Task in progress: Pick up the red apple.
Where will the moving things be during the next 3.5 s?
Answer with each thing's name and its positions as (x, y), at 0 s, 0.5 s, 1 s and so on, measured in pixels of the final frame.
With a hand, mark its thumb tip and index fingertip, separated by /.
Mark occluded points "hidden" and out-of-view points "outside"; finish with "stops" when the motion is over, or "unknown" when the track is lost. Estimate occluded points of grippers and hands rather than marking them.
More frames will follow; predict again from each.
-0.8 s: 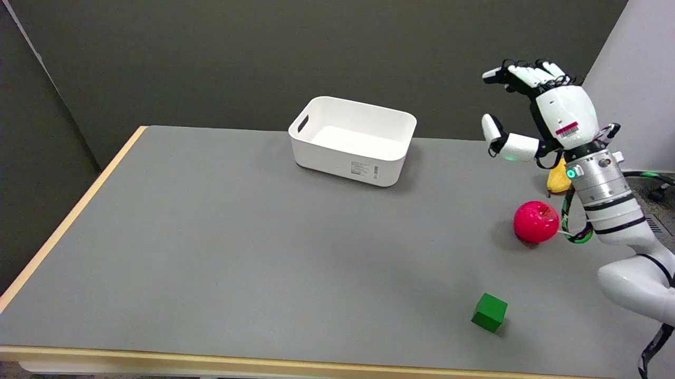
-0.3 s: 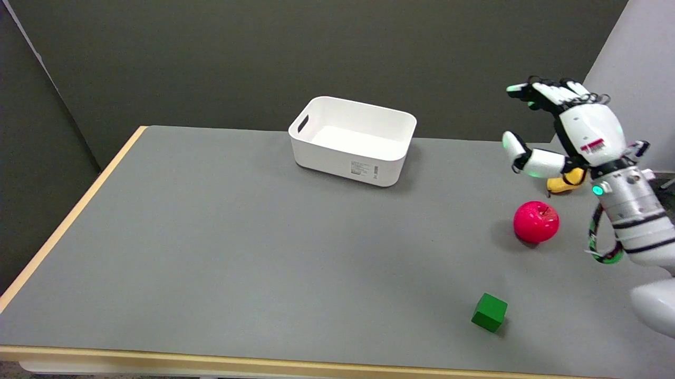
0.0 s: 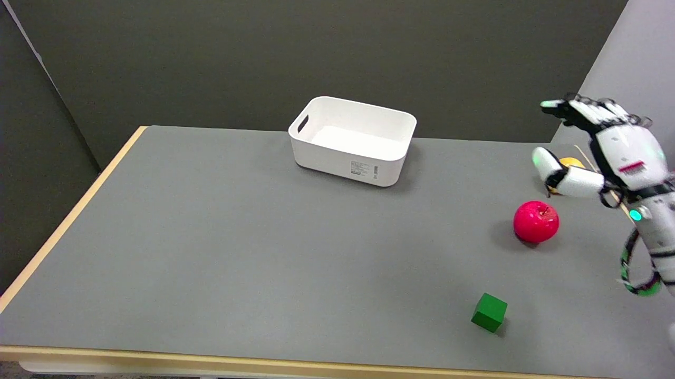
red apple: (536, 222) (536, 222) (536, 222) (536, 222) (536, 222) (536, 222) (534, 221) (524, 213)
white robot hand: (537, 151)/(542, 104) (550, 181)/(555, 139) (546, 191)/(554, 155) (539, 201)/(547, 169) (531, 212)/(539, 183) (524, 217)/(531, 190) (515, 226)/(524, 196) (497, 225)/(519, 191)

